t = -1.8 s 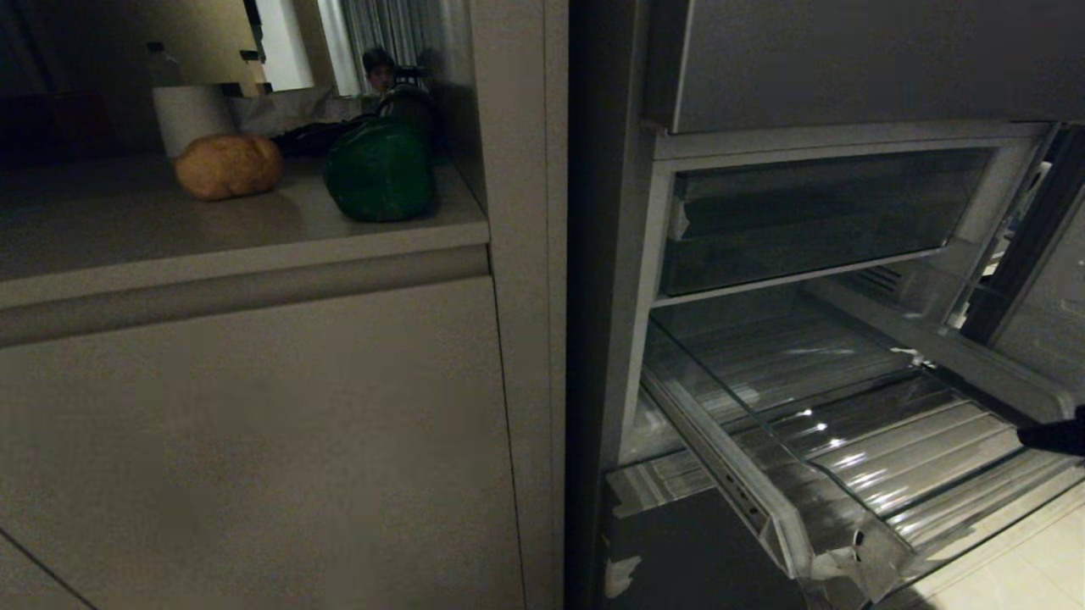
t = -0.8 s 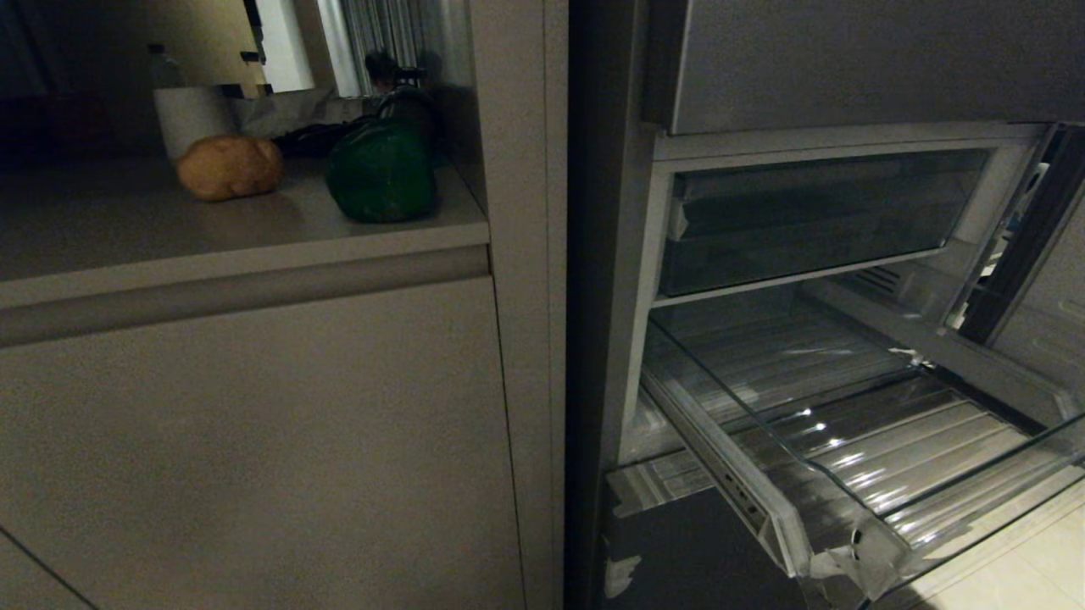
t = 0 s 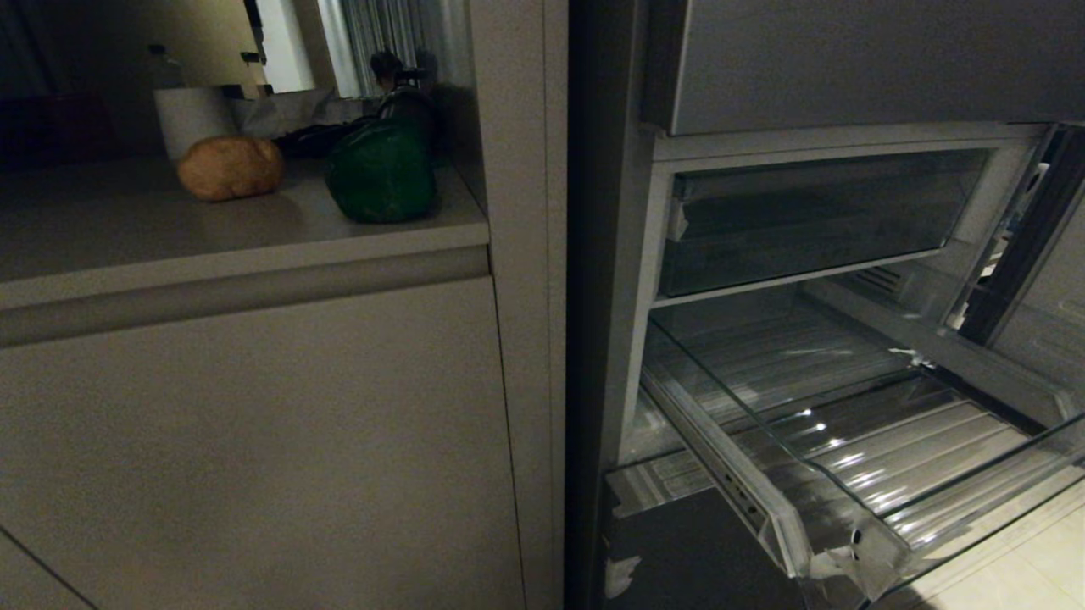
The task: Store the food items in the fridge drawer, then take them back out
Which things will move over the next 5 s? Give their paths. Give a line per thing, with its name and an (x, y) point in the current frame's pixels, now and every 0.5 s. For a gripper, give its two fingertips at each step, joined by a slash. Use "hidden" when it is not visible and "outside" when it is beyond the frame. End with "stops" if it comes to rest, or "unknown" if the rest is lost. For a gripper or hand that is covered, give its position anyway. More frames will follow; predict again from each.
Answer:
green bell pepper: (380, 171) (380, 171) (380, 171) (384, 190) (392, 223) (404, 271) (414, 313) (417, 324) stops

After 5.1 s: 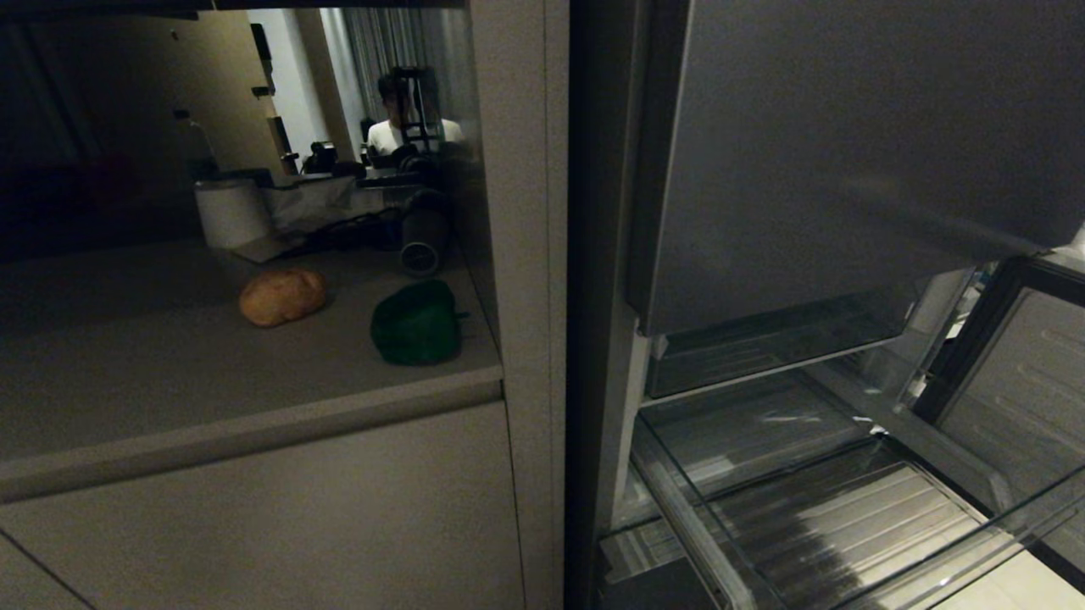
green bell pepper: (417, 324) (510, 315) (605, 313) (605, 313) (605, 313) (605, 313) (605, 313) (605, 313) (605, 313) (605, 313) hidden
right gripper: outside outside outside outside outside outside (743, 496)/(746, 488) (696, 414)/(699, 405) (653, 291)/(658, 283) (592, 263)/(655, 251) (539, 277)/(636, 261)

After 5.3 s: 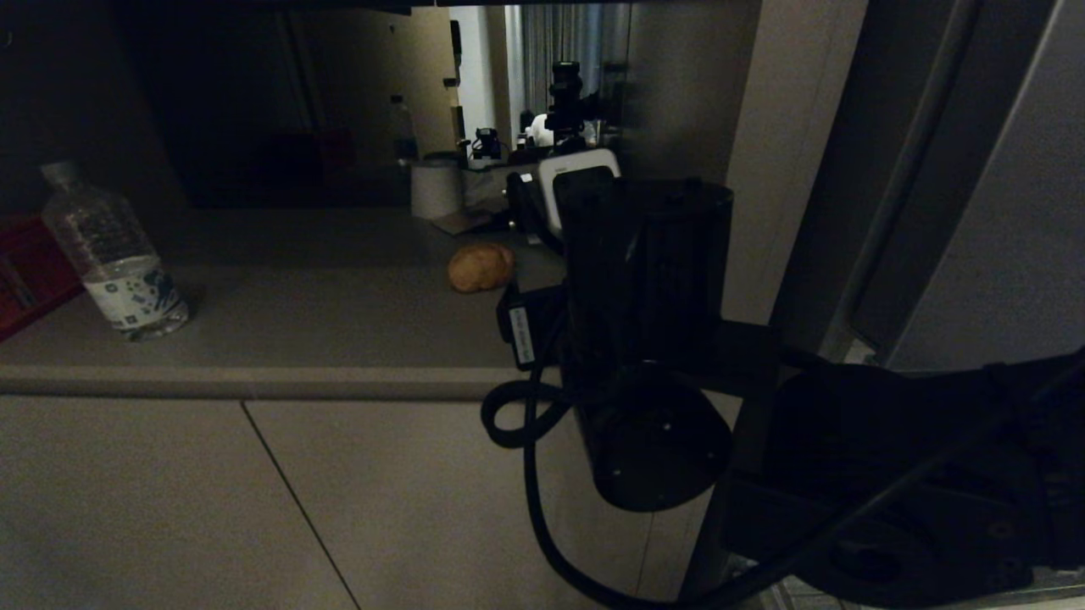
green bell pepper: hidden hidden hidden hidden hidden hidden hidden (622, 325) (729, 434) (852, 493) (968, 505)
right gripper: (520, 280)/(624, 264) (535, 278)/(640, 266) (539, 291)/(642, 277) (550, 298)/(648, 287) (562, 307)/(643, 296) (569, 312)/(641, 302) (570, 304)/(645, 291) (575, 343)/(664, 298) (667, 463)/(772, 407) (793, 518)/(897, 471) (912, 522)/(1014, 485)

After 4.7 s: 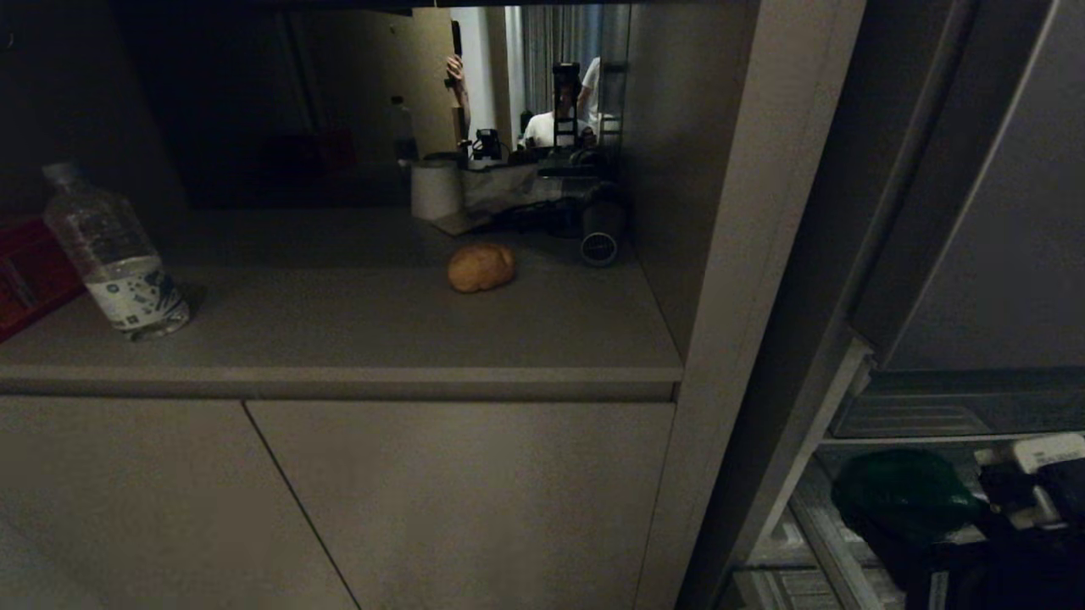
green bell pepper: (904, 498) (1019, 505) (1034, 508) (1042, 511) (1048, 515) (1037, 531) (1003, 572) (964, 588) (967, 599) stops
right gripper: (849, 520)/(949, 476) (963, 517)/(1063, 486) (979, 519)/(1074, 489) (988, 521)/(1079, 491) (996, 525)/(1083, 495) (987, 538)/(1078, 510) (966, 555)/(1053, 528) (952, 543)/(1040, 510) (926, 541)/(1021, 502) outside outside

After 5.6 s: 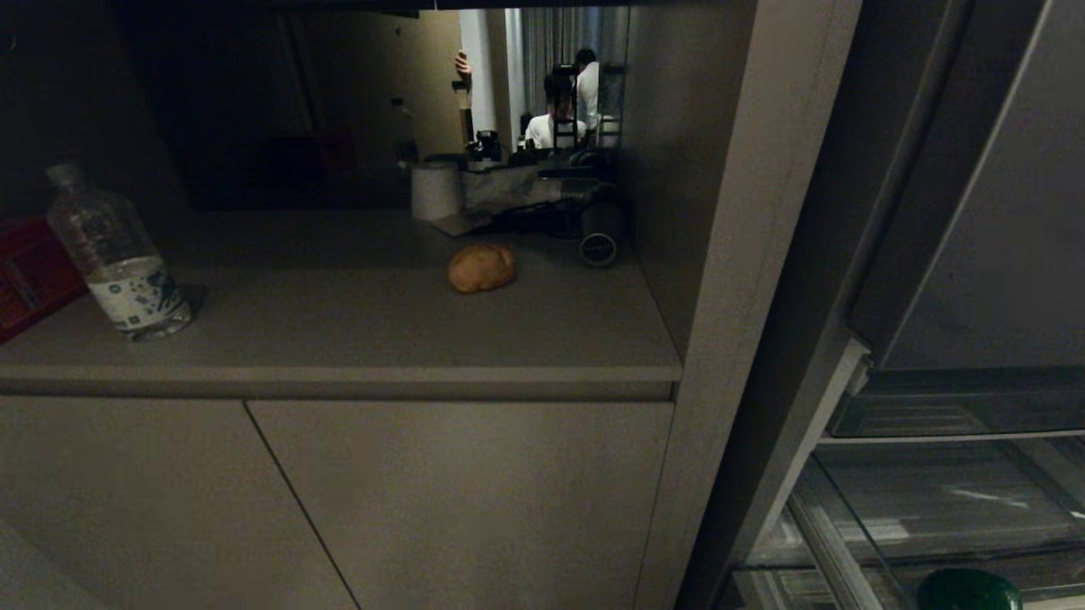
green bell pepper: (968, 602) (968, 602) (968, 602) (968, 602) (968, 602) (968, 602) (954, 595) (912, 575) (841, 541) (771, 508) (720, 487)

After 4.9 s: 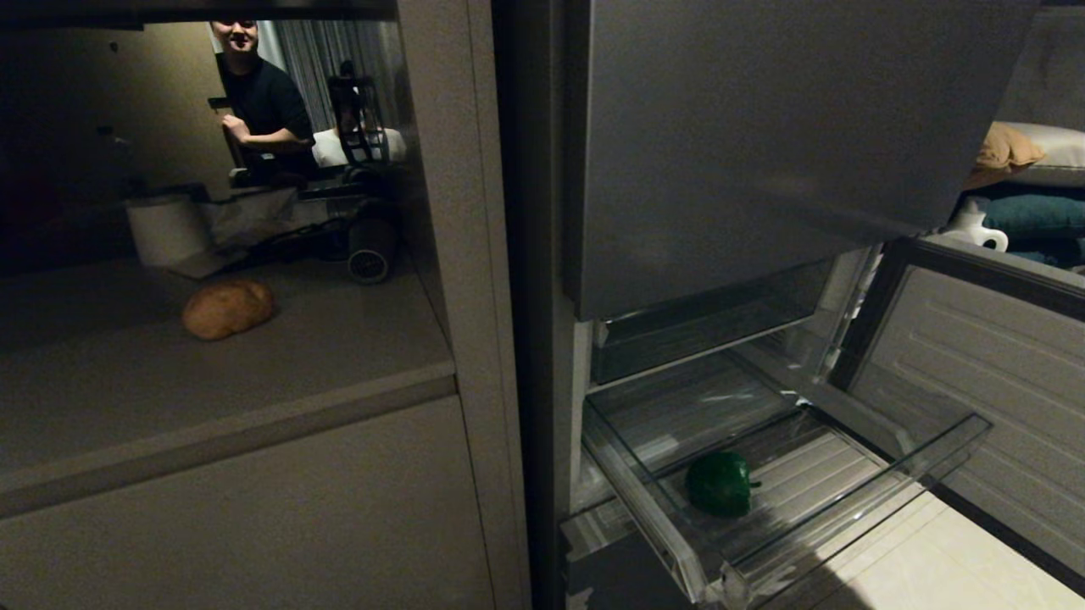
green bell pepper: (719, 483) (723, 498) (727, 513) (731, 527) stops
left gripper: outside outside outside outside outside (44, 280)/(54, 281) (92, 261)/(102, 263) (145, 248)/(156, 249) (146, 266)/(185, 269) (133, 286)/(216, 291) (144, 300)/(231, 308)

